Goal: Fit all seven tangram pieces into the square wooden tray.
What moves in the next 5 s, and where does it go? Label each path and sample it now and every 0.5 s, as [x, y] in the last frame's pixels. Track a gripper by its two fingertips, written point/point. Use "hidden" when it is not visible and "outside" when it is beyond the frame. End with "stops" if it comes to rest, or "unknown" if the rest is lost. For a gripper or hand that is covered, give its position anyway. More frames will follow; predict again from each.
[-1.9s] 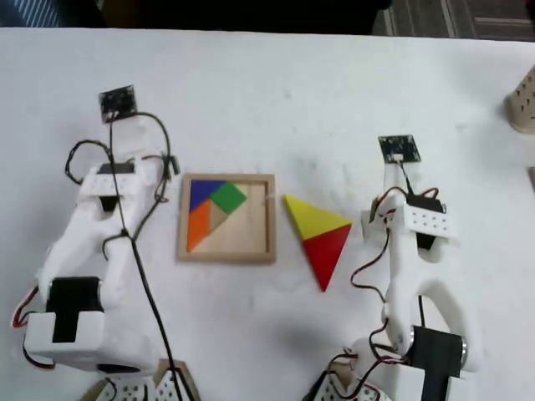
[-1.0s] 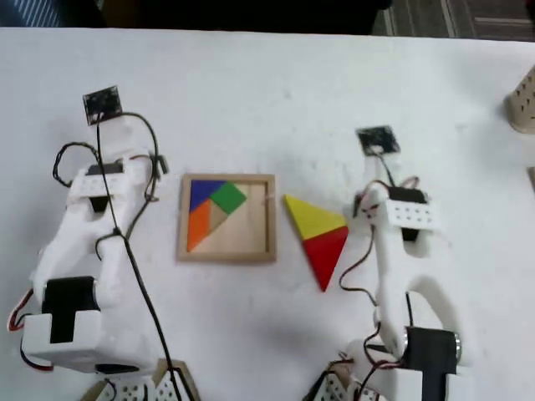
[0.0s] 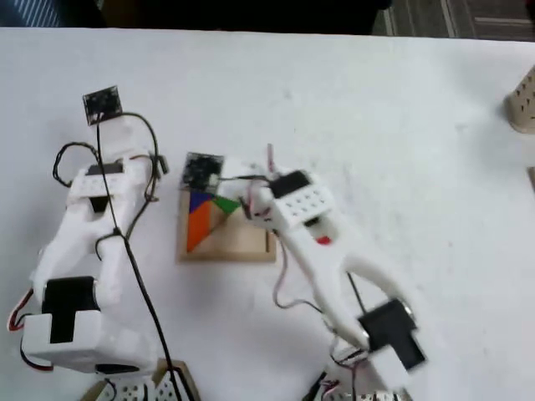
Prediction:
large red triangle: [326, 252] [326, 252] [326, 252] [326, 252] [326, 252] [326, 252] [326, 252] [326, 252] [326, 252] [327, 253] [335, 260]
left gripper: [135, 189]/[124, 191] [135, 189]/[124, 191] [135, 189]/[124, 192] [180, 192]/[168, 192] [214, 192]/[203, 191] [244, 192]/[232, 190] [212, 190]/[201, 189] [143, 192]/[131, 194] [128, 195]/[116, 196] [120, 196]/[108, 198] [119, 196]/[107, 198]
right gripper: [262, 226]/[266, 211] [241, 209]/[244, 188] [287, 203]/[301, 185] [349, 248]/[365, 236] [371, 267]/[388, 258] [384, 277]/[400, 269] [384, 277]/[400, 269] [384, 277]/[400, 269] [343, 271]/[357, 258] [322, 265]/[340, 246] [324, 263]/[344, 238]

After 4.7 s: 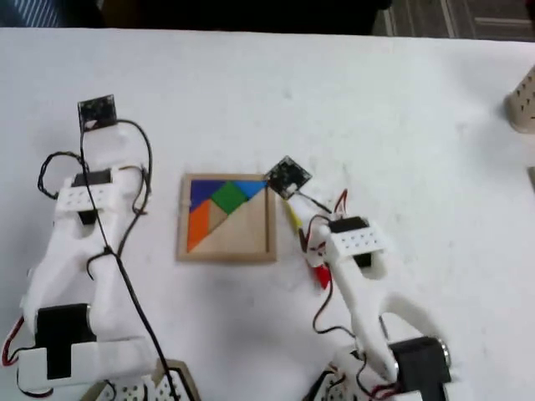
large yellow triangle: [313, 219] [313, 219] [313, 219] [314, 220] hidden hidden hidden [319, 209] [319, 209] [321, 209] [335, 216]
large red triangle: [328, 253] [339, 264] [339, 264] [340, 264] [340, 264] [340, 264] [340, 264] [340, 264] [340, 264] [340, 264] [344, 267]
right gripper: [320, 263]/[340, 241] [327, 263]/[346, 236] [328, 263]/[347, 236] [328, 267]/[348, 239] [316, 253]/[328, 224] [308, 244]/[320, 216] [301, 237]/[317, 211] [301, 229]/[317, 199] [298, 225]/[317, 196] [296, 223]/[319, 196] [308, 221]/[332, 200]

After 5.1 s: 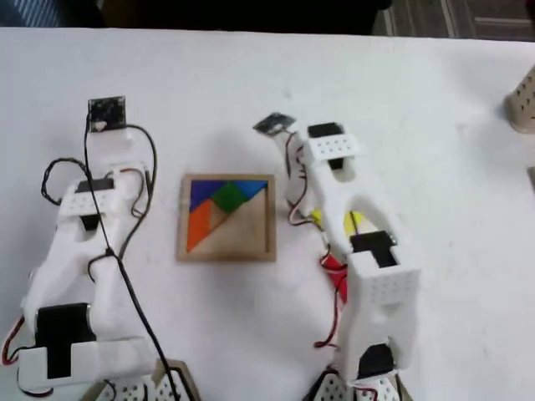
large yellow triangle: [339, 217] [352, 220] [348, 216] [347, 215] [345, 214] [343, 213] [340, 210] [331, 200] stops
right gripper: [311, 221]/[335, 200] [327, 216]/[353, 200] [349, 241]/[369, 214] [349, 242]/[369, 213] [338, 235]/[360, 208] [327, 227]/[352, 203] [315, 216]/[344, 196] [304, 197]/[340, 184] [304, 198]/[341, 188] stops

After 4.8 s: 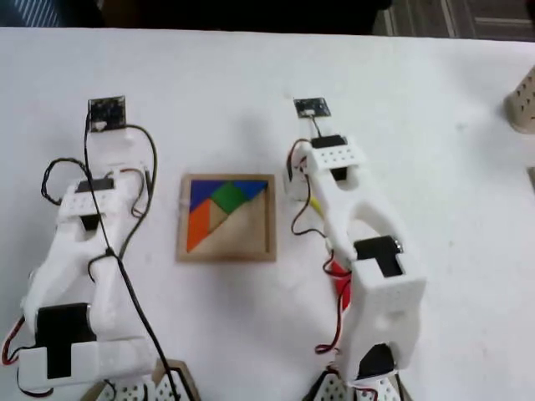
large yellow triangle: [334, 201] [331, 196] [333, 198] [332, 188] [329, 173] [325, 160] [324, 143] [316, 144] [312, 155] [312, 155] [309, 162]
right gripper: [304, 200]/[341, 191] [298, 195]/[336, 186] [303, 194]/[341, 186] [305, 184]/[343, 177] [305, 168]/[343, 163] [300, 157]/[339, 157] [306, 143]/[345, 146] [312, 144]/[349, 146] [318, 168]/[353, 167] [320, 166]/[355, 165] [306, 152]/[343, 150]

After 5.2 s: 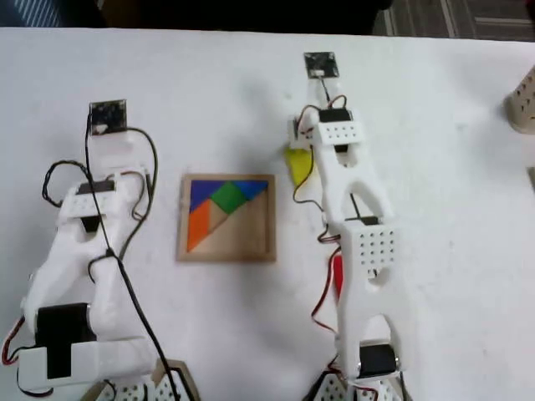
large yellow triangle: [308, 164] [312, 201] [315, 214] [315, 214] [313, 212] [311, 212] [309, 213] [305, 218] [300, 223] [297, 226] [297, 226]
right gripper: [301, 148]/[339, 145] [312, 181]/[344, 174] [321, 196]/[352, 189] [342, 214]/[371, 217] [343, 187]/[370, 190] [344, 174]/[368, 177] [337, 203]/[358, 204] [326, 206]/[346, 205] [314, 208]/[334, 204] [304, 213]/[324, 208] [297, 227]/[317, 220]

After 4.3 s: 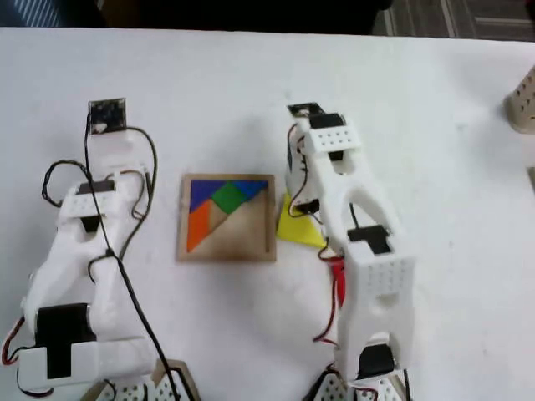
large yellow triangle: [297, 226] [297, 226] [297, 226] hidden hidden hidden hidden [318, 207] [320, 206] [335, 207] [349, 208]
right gripper: [307, 209]/[326, 204] [299, 222]/[319, 216] [292, 236]/[313, 228] [285, 244]/[308, 233] [280, 249]/[305, 234] [284, 237]/[311, 221] [288, 225]/[317, 209] [291, 215]/[322, 198] [293, 212]/[324, 196] [306, 209]/[341, 196] [319, 208]/[359, 196]

